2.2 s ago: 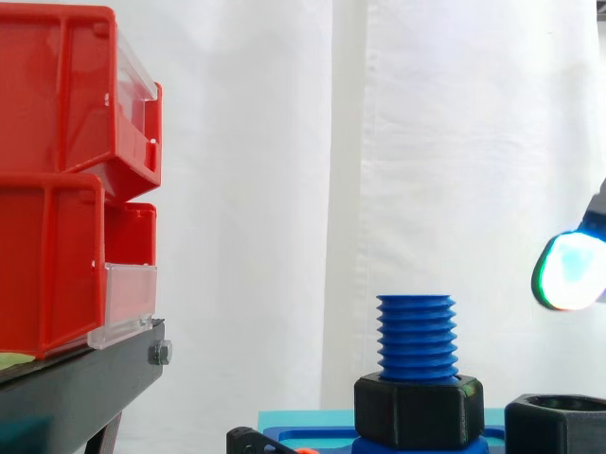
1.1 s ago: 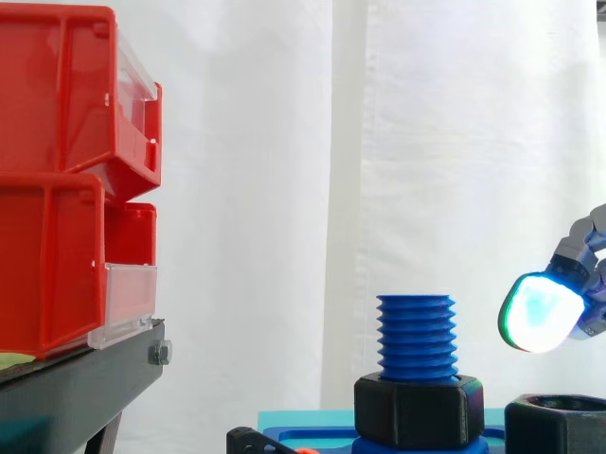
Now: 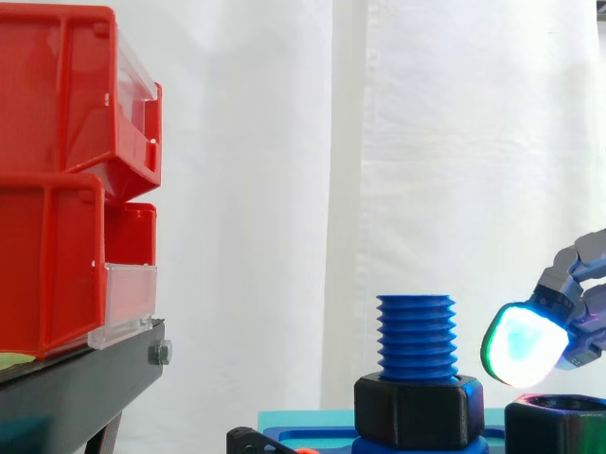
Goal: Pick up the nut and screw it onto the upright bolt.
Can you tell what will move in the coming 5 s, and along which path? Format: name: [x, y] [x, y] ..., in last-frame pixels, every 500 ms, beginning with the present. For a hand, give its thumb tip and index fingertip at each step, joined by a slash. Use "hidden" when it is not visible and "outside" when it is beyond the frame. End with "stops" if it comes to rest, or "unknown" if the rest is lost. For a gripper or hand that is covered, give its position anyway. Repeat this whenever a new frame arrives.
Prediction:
five-fingered robot hand: [604, 426]/[506, 374] [604, 426]/[506, 374] [604, 429]/[512, 380] [604, 434]/[520, 390] [604, 439]/[529, 400] [604, 440]/[545, 407] [604, 440]/[550, 409] [604, 432]/[537, 403] [604, 423]/[525, 395] [604, 402]/[514, 380] [597, 418]/[501, 403]

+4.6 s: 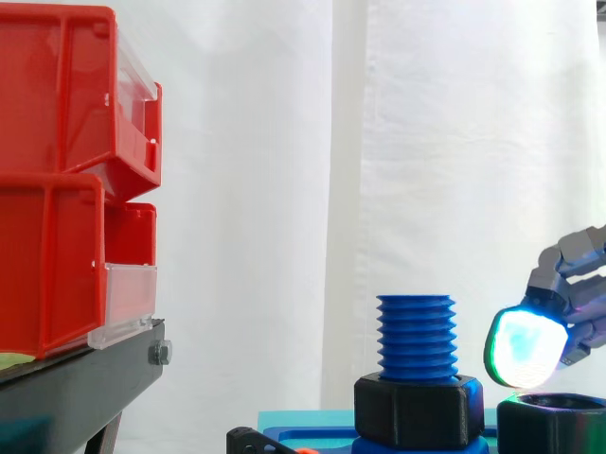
black hex nut: [562, 428] [562, 428] [561, 426] [556, 421] [550, 396] [570, 342] [532, 246] [472, 166] [437, 161] [420, 188] [417, 239]
five-fingered robot hand: [604, 397]/[512, 376] [595, 423]/[498, 410] [593, 431]/[500, 415] [587, 433]/[500, 415] [580, 404]/[497, 393] [598, 336]/[513, 360] [552, 232]/[482, 279] [492, 149]/[420, 202] [465, 147]/[379, 195] [446, 178]/[365, 216] [437, 235]/[364, 256]

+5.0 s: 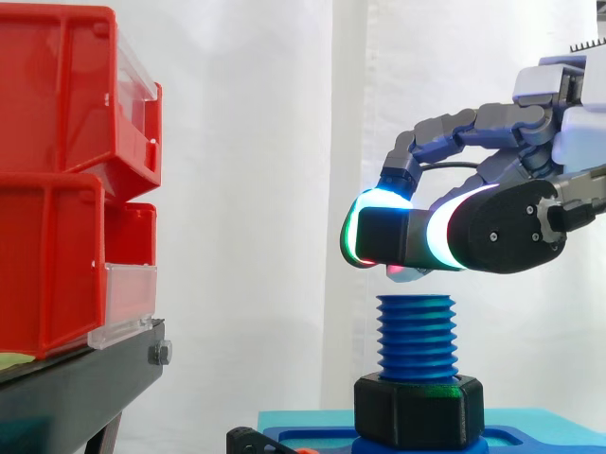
black hex nut: [417, 239] [419, 258] [414, 245] [410, 233] [408, 224] [405, 245] [402, 281] [403, 282] [401, 280] [402, 277] [412, 265]
five-fingered robot hand: [437, 235]/[364, 256] [440, 254]/[365, 271] [437, 240]/[361, 262] [434, 226]/[357, 252] [433, 216]/[354, 245] [429, 237]/[350, 267] [421, 272]/[345, 304] [421, 273]/[345, 308] [419, 271]/[343, 306] [423, 267]/[345, 305] [440, 253]/[355, 298]

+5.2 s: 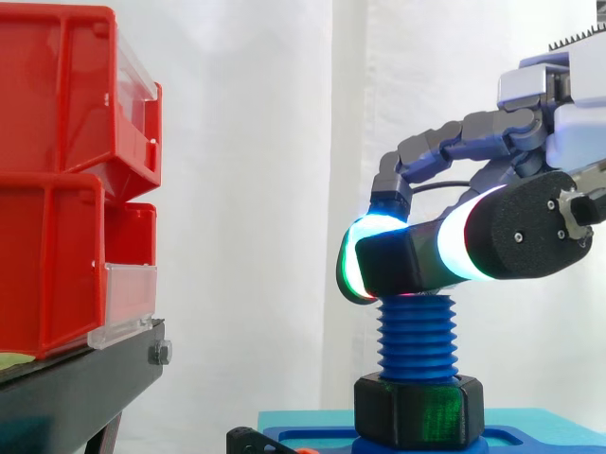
black hex nut: [418, 257] [419, 258] [408, 248] [415, 263] [405, 252] [398, 261] [398, 267] [403, 274] [411, 283] [419, 293] [419, 293]
five-fingered robot hand: [449, 244]/[361, 292] [448, 242]/[364, 295] [432, 229]/[355, 283] [440, 257]/[363, 303] [429, 243]/[354, 291] [419, 254]/[348, 301] [419, 258]/[347, 309] [425, 270]/[351, 319] [435, 290]/[356, 332] [444, 311]/[362, 346] [447, 319]/[366, 358]

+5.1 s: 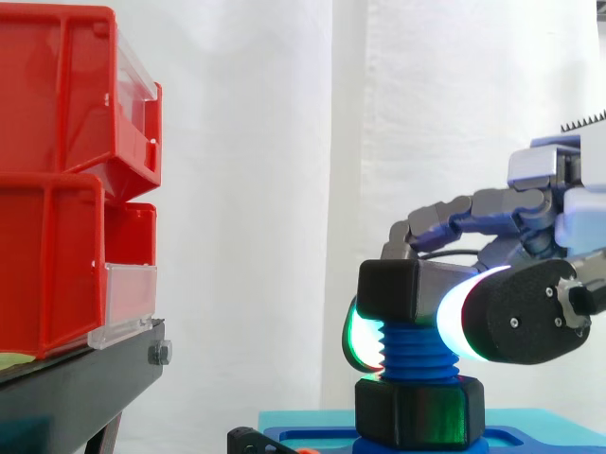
five-fingered robot hand: [448, 321]/[366, 360] [449, 323]/[365, 358] [456, 324]/[343, 350] [454, 255]/[329, 337] [434, 156]/[319, 310] [407, 69]/[306, 269] [401, 65]/[307, 265] [404, 92]/[314, 283] [416, 126]/[315, 296] [424, 154]/[314, 301] [429, 176]/[313, 302]

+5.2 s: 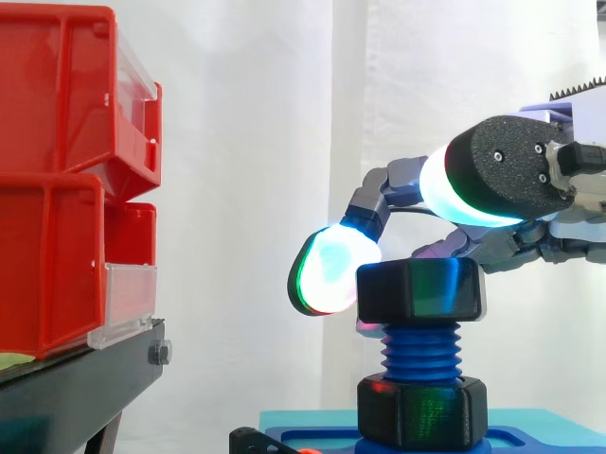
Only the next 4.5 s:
black hex nut: [421, 291] [422, 297] [420, 301] stops
five-fingered robot hand: [431, 185]/[312, 303] [443, 151]/[349, 306] [456, 133]/[394, 306] [466, 128]/[426, 301] [482, 129]/[470, 300] [504, 118]/[513, 288] [482, 51]/[435, 209] [449, 19]/[346, 147] [422, 112]/[283, 170] [475, 230]/[290, 229]

